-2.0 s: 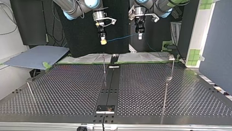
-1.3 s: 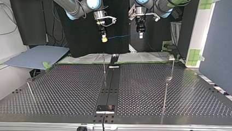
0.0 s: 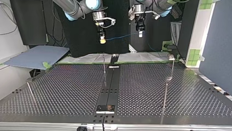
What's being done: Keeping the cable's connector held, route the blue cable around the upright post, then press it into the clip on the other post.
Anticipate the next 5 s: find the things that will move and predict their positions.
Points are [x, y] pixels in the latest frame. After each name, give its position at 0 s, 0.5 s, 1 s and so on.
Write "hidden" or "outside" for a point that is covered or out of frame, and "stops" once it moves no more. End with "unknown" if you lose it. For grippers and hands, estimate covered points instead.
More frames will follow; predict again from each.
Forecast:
blue cable: [134, 34] [136, 41] [138, 47] [143, 55] [150, 64] [154, 72] [156, 81] [158, 87] [157, 88] [154, 86] [151, 85]
robot's left gripper: [140, 36] [142, 37] [143, 46] [154, 59] [177, 70] [178, 82] [187, 94] [196, 106] [186, 106] [179, 102] [170, 97]
robot's right gripper: [103, 40] [103, 46] [108, 55] [112, 61] [113, 69] [114, 79] [116, 85] [122, 91] [122, 90] [121, 87] [120, 80]

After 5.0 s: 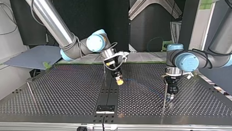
blue cable: [151, 85] [149, 83] [148, 80] [147, 80] [146, 79] [146, 78] [146, 77] [146, 76] stops
robot's left gripper: [170, 97] [170, 94] [166, 93] [163, 91] [163, 91] [163, 91] [163, 92] [162, 92] [162, 92] [163, 92] [165, 91]
robot's right gripper: [120, 80] [119, 72] [118, 67] [117, 63] [117, 59] [115, 53] [113, 48] [110, 46] [106, 44] [103, 45] [102, 47]

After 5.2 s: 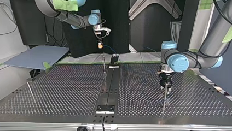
robot's left gripper: [165, 90] [165, 90] [165, 90] [165, 89] [163, 89] [165, 89] [167, 87] [170, 85] [176, 84] [171, 81] [173, 80]
robot's right gripper: [101, 45] [97, 40] [93, 38] [89, 39] [91, 42] stops

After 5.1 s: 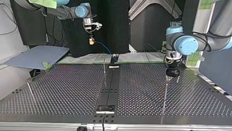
robot's left gripper: [173, 80] [172, 76] [172, 74] [179, 72] [187, 77] [181, 84] [182, 76] [175, 75] [177, 72] stops

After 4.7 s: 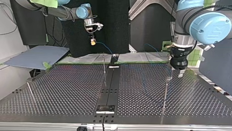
robot's left gripper: [177, 72] [175, 72] [161, 78] [144, 82] [139, 82] [139, 86] [143, 86] [144, 84] [147, 83] [145, 77] [145, 76]

